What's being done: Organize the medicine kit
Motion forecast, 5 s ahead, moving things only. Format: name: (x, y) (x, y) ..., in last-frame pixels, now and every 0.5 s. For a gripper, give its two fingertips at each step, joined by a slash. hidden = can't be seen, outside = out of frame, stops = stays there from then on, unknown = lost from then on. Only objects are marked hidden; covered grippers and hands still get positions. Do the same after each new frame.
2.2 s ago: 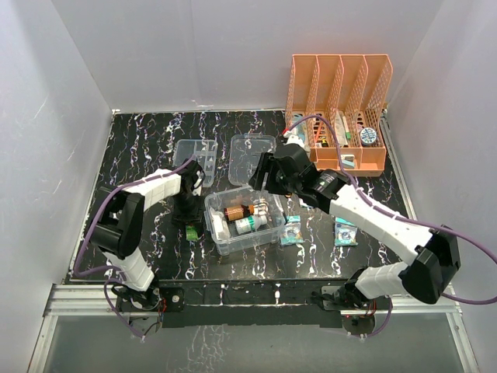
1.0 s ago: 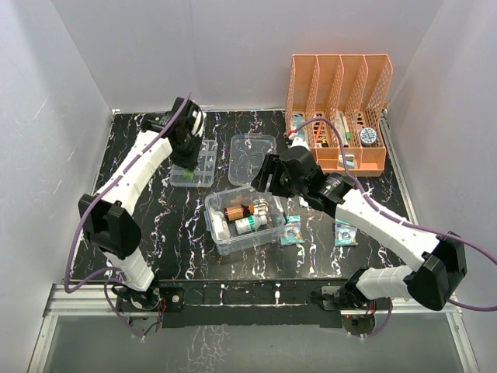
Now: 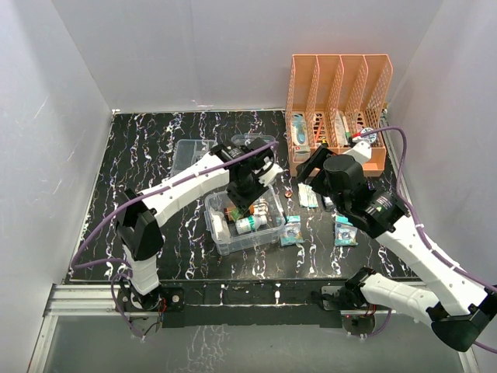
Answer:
small green box: (237, 212) (241, 221) (244, 229) (250, 239) stops
teal packet: (292, 230) (292, 230) (292, 230) (292, 230) (292, 230) (292, 230) (292, 230) (294, 227) (303, 218) (287, 181) (258, 200)
robot's left gripper: (241, 209)/(244, 213) (249, 219)/(251, 223) (250, 227)/(252, 233) (249, 221)/(254, 235) (237, 174)/(247, 186) (204, 149)/(219, 158) (181, 146)/(207, 156) (178, 153)/(204, 162) (178, 155)/(203, 163) (176, 157)/(202, 165) (176, 158)/(202, 166)
robot's right gripper: (299, 166)/(320, 177) (308, 169)/(330, 182) (311, 170)/(334, 184) (309, 171)/(332, 184) (298, 194)/(320, 201) (299, 216)/(317, 220) (296, 230)/(312, 232) (300, 229)/(302, 229) (310, 221)/(312, 221) (294, 180)/(297, 180) (267, 198)/(270, 198)

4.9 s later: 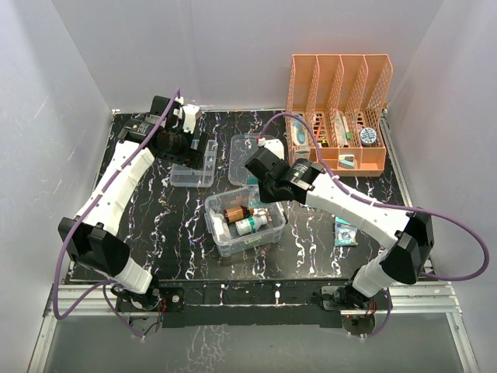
teal packet: (258, 197) (259, 210) (260, 212) (265, 212) stops
robot's left gripper: (176, 158)/(202, 166) (177, 160)/(202, 167) (176, 161)/(202, 168) (177, 165)/(202, 172) (177, 167)/(201, 174) (177, 170)/(201, 177) (177, 171)/(200, 179) (179, 172)/(201, 179) (178, 173)/(200, 181) stops
robot's right gripper: (266, 195)/(269, 195) (268, 207)/(270, 207) (265, 209)/(269, 208) (263, 202)/(275, 200) (312, 188)/(331, 190) (330, 201)/(349, 205) (323, 204)/(342, 209) (327, 222)/(346, 229) (337, 231)/(341, 233) (332, 230)/(348, 236) (341, 237)/(343, 237)

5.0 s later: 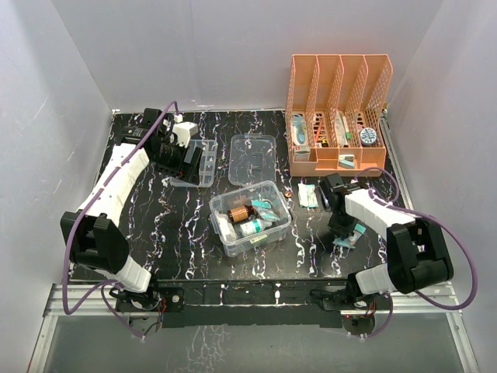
small green box: (259, 239) (259, 239) (259, 239) (259, 238) (260, 237) (262, 236) (262, 236) (262, 236) (261, 237) (259, 239) (244, 242)
teal packet: (265, 211) (265, 211) (265, 211) (265, 210) (267, 210) (269, 209) (269, 209) (269, 209) (269, 210) (269, 213) (255, 215)
teal packet: (349, 235) (321, 224) (292, 214) (268, 205) (269, 206) (270, 206) (269, 205) (269, 205) (269, 206) (270, 210) (257, 212)
clear plastic medicine bin: (250, 218) (250, 218) (250, 218) (250, 218) (252, 217) (254, 216) (254, 216) (254, 216) (254, 216) (253, 218) (238, 219)
robot's left gripper: (177, 175)/(199, 182) (175, 174)/(197, 181) (174, 175)/(196, 181) (175, 175)/(196, 181) (175, 176)/(196, 182) (176, 177)/(197, 182) (167, 174)/(189, 177) (161, 174)/(183, 176) (160, 174)/(183, 175) (158, 170)/(180, 172) (151, 167)/(174, 167)
robot's right gripper: (341, 237)/(343, 237) (320, 178)/(322, 179) (250, 196)/(252, 196) (256, 207)/(258, 207) (264, 202)/(266, 202) (261, 205)/(272, 201) (272, 176)/(288, 172) (286, 198)/(303, 193) (288, 209)/(294, 208) (286, 215)/(291, 214) (270, 220)/(275, 219)

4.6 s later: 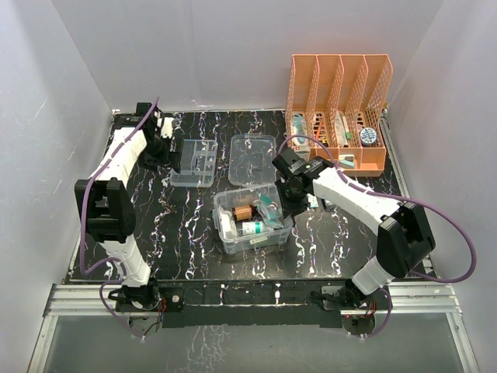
small green box: (259, 240) (239, 242) (223, 243) (213, 244) stops
teal packet: (269, 214) (250, 216) (235, 218) (225, 218) stops
teal packet: (270, 211) (252, 212) (237, 213) (227, 214) stops
clear plastic medicine bin: (252, 218) (233, 219) (217, 220) (206, 221) stops
clear divided tray: (194, 163) (194, 163) (194, 163) (194, 163) (194, 163) (194, 163) (199, 161) (227, 151) (260, 169) (284, 212) (286, 228)
robot's left gripper: (156, 170)/(179, 172) (151, 167)/(174, 168) (153, 166)/(175, 167) (153, 164)/(175, 165) (156, 161)/(176, 161) (172, 158)/(177, 158) (178, 144)/(179, 144) (215, 113)/(216, 114) (261, 145)/(262, 147) (293, 188)/(293, 190) (294, 208)/(294, 210)
robot's right gripper: (284, 216)/(289, 216) (265, 220)/(269, 219) (238, 221)/(243, 221) (230, 222)/(242, 222) (226, 214)/(241, 214) (233, 195)/(250, 197) (250, 197)/(266, 199) (277, 193)/(293, 199) (328, 184)/(343, 197) (341, 175)/(355, 189) (339, 170)/(353, 183)

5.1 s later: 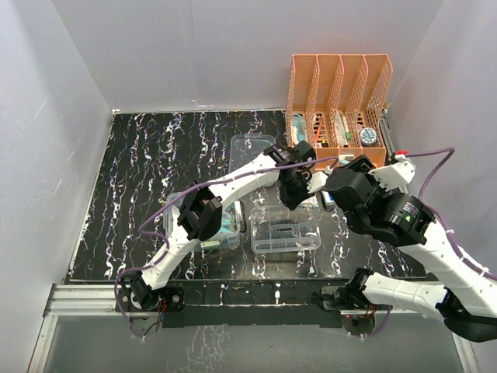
white and blue bandage roll: (327, 195) (327, 195) (327, 195) (327, 195) (327, 195) (327, 195) (328, 195) (330, 195) (332, 188) (324, 180) (295, 184)
robot's left gripper: (294, 209)/(294, 211) (291, 209)/(293, 217) (295, 183)/(302, 200) (220, 112)/(241, 129) (188, 129)/(214, 144) (191, 136)/(215, 150) (193, 139)/(217, 152) (195, 140)/(218, 153) (195, 140)/(218, 154) stops
robot's right gripper: (338, 169)/(352, 183) (336, 169)/(351, 182) (334, 149)/(352, 163) (320, 62)/(345, 72) (311, 152)/(336, 152) (323, 187)/(344, 185) (321, 195)/(339, 192) (327, 196)/(340, 194) (327, 199)/(333, 198) (331, 176)/(338, 175) (302, 199)/(308, 197)

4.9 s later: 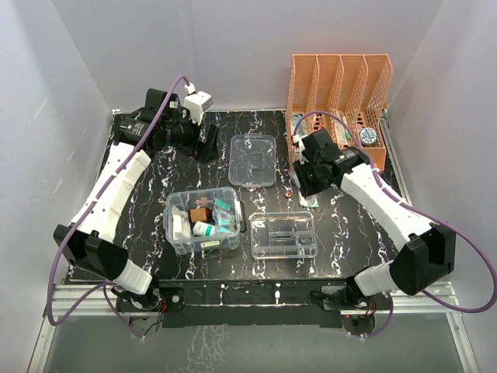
white and blue bandage roll: (299, 180) (285, 193) (281, 204) (286, 220) (288, 221) (290, 220) stops
robot's left gripper: (196, 143)/(219, 156) (196, 144)/(219, 156) (196, 145)/(219, 157) (197, 147)/(219, 159) (197, 151)/(220, 163) (198, 151)/(220, 163) (197, 150)/(219, 162) (193, 149)/(217, 159) (196, 152)/(219, 161) stops
robot's right gripper: (304, 193)/(310, 190) (287, 209)/(294, 207) (286, 215)/(291, 210) (295, 223)/(296, 217) (294, 220)/(296, 214) (295, 222)/(298, 209) (294, 190)/(306, 174) (313, 189)/(322, 188) (309, 193)/(319, 193) (310, 200)/(319, 200) (316, 201)/(317, 201)

